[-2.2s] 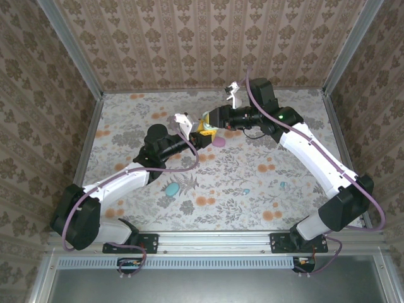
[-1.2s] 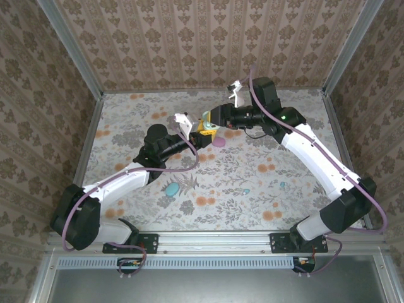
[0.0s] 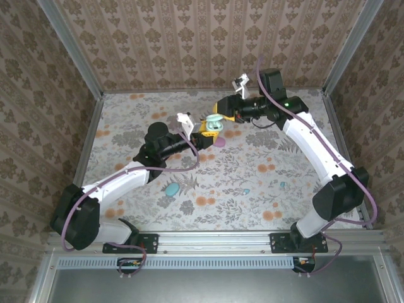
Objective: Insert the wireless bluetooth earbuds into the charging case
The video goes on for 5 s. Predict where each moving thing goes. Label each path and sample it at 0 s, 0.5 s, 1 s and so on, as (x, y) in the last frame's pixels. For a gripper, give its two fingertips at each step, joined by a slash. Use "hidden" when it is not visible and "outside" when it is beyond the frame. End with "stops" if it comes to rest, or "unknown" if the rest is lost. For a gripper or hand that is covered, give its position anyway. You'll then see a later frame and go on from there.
mint green charging case: (214, 124) (213, 122) (213, 120) (221, 129) (229, 138) (234, 145) (235, 149) hidden hidden hidden (236, 150)
robot's left gripper: (214, 126)/(217, 132) (214, 122)/(218, 129) (213, 120)/(217, 126) (211, 117)/(219, 129) (202, 125)/(213, 137) (192, 124)/(205, 135) (190, 125)/(204, 135) (186, 127)/(200, 136) (164, 149)/(177, 148) (152, 187)/(161, 178) (138, 188)/(147, 177)
robot's right gripper: (213, 111)/(219, 114) (214, 117)/(219, 122) (213, 118)/(215, 123) (217, 118)/(218, 121) (236, 126)/(238, 129) (236, 145)/(238, 149) (235, 146)/(238, 149) (238, 149)/(245, 154) (226, 146)/(234, 145) (193, 186)/(192, 174) (178, 193)/(174, 181)

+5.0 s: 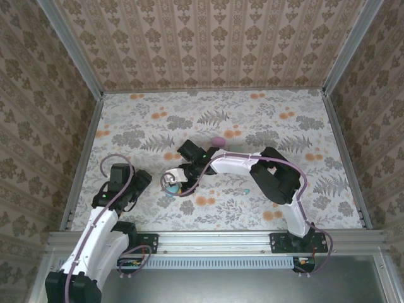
blue charging case: (172, 189) (172, 189) (172, 187) (181, 174) (217, 138) (222, 139) stops
robot's left gripper: (138, 188)/(147, 177) (135, 188)/(143, 177) (134, 188)/(143, 177) (138, 165)/(147, 158) (183, 135)/(192, 142) (209, 134)/(214, 148) (217, 137)/(220, 149) (219, 139)/(221, 149) stops
robot's right gripper: (178, 193)/(174, 181) (178, 193)/(172, 183) (177, 194)/(174, 187) (185, 171)/(185, 163) (222, 144)/(224, 138) (224, 147)/(225, 140) (223, 148)/(224, 140) stops

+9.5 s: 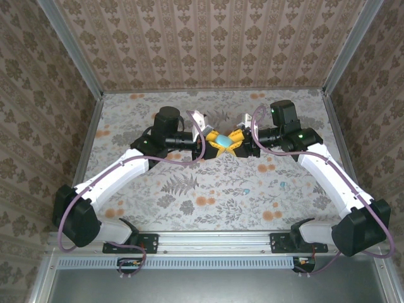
blue charging case: (223, 141) (223, 141) (224, 141) (222, 137) (219, 129) (218, 122) (219, 123) (216, 121) (211, 119) (206, 118) (203, 118)
robot's left gripper: (223, 141)/(224, 149) (222, 140)/(224, 150) (223, 142)/(224, 149) (221, 137)/(223, 144) (217, 128)/(220, 135) (217, 123)/(220, 130) (218, 125)/(220, 132) (218, 125)/(220, 132) (210, 123)/(214, 129) (205, 123)/(209, 129) (203, 123)/(207, 129)
robot's right gripper: (227, 148)/(228, 141) (227, 148)/(228, 141) (227, 148)/(228, 141) (228, 146)/(230, 132) (229, 129)/(236, 121) (227, 128)/(233, 122) (227, 122)/(234, 117) (226, 114)/(234, 111) (258, 120)/(265, 122) (259, 180)/(267, 187) (244, 184)/(252, 191)

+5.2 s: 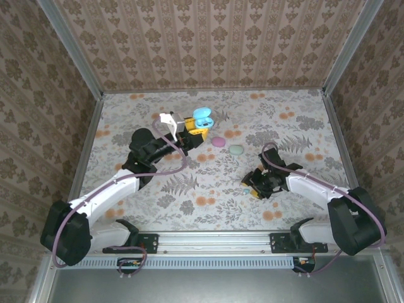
blue charging case: (203, 118) (203, 119) (202, 119) (201, 119) (200, 119) (200, 119) (199, 119) (199, 119) (199, 119) (197, 119) (192, 119)
blue earbud: (246, 191) (245, 190) (244, 190) (244, 189) (244, 189) (244, 190) (244, 190) (242, 185) (236, 163) (228, 160) (220, 179)
robot's right gripper: (243, 184)/(251, 192) (241, 187)/(249, 194) (239, 181)/(246, 186) (236, 181)/(245, 182) (237, 187)/(245, 185) (238, 188)/(245, 186) (240, 189)/(246, 187) (241, 189)/(246, 187) (234, 168)/(238, 169) (227, 142)/(228, 145) (226, 145)/(229, 147)

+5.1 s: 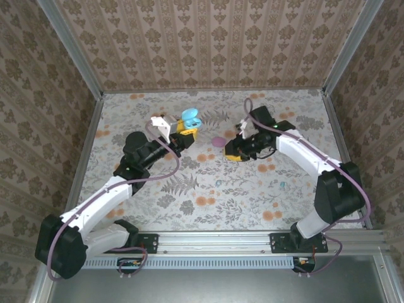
blue charging case: (191, 119) (182, 118) (174, 117) stops
blue earbud: (218, 183) (217, 184) (216, 185) (215, 186) (213, 185) (210, 184) (208, 184) (207, 184) (203, 184) (204, 186) (205, 187)
robot's left gripper: (190, 123)/(196, 128) (175, 122)/(182, 126) (173, 121)/(180, 125) stops
robot's right gripper: (224, 155)/(228, 157) (222, 174)/(229, 175) (216, 179)/(224, 180) (214, 186)/(221, 187) (212, 184)/(217, 185) (206, 180)/(212, 180) (204, 181)/(210, 181) (203, 182)/(209, 182) (199, 183)/(205, 183) (198, 181)/(204, 181) (202, 184)/(209, 184)

